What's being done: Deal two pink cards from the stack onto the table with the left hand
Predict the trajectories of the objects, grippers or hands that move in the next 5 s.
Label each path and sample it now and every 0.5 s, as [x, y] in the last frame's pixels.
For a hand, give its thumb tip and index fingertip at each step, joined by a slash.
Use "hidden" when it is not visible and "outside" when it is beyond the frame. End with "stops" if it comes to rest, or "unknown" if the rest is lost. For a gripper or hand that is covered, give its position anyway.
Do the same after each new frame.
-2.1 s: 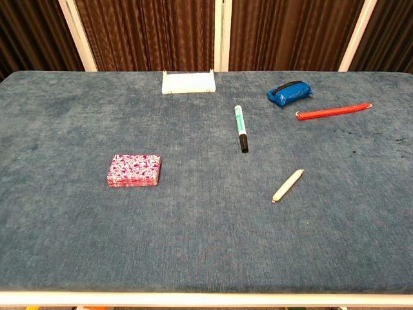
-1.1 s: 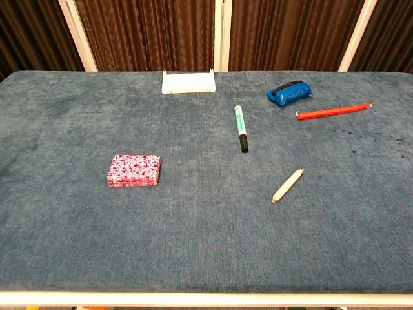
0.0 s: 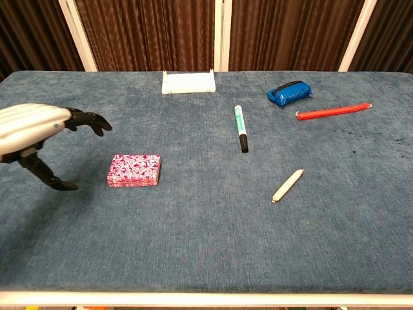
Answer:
pink patterned card: [134, 168] [134, 168] [134, 168] [134, 168] [134, 168] [137, 166] [133, 158] [117, 132] [93, 129] [97, 137] [97, 137]
left hand: [78, 187]/[111, 129] [115, 193]/[140, 141] [126, 187]/[143, 141] [125, 187]/[139, 149] [130, 186]/[141, 150] [136, 180]/[141, 152] [133, 172]/[136, 146] [114, 148]/[116, 122] [91, 139]/[93, 112] [97, 147]/[103, 106] [112, 170]/[121, 124]

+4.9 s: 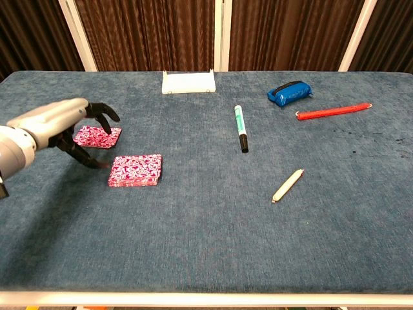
pink patterned card: [136, 168] [136, 168] [136, 168] [136, 168] [137, 167] [137, 167] [137, 164] [137, 161] [106, 148] [76, 164] [71, 176]
left hand: [110, 166]/[119, 121] [122, 184]/[132, 138] [129, 186]/[140, 143] [133, 185]/[141, 144] [134, 184]/[142, 146] [136, 183]/[141, 149] [136, 178]/[140, 147] [136, 174]/[137, 146] [103, 163]/[103, 133] [73, 178]/[74, 149] [57, 179]/[63, 142]

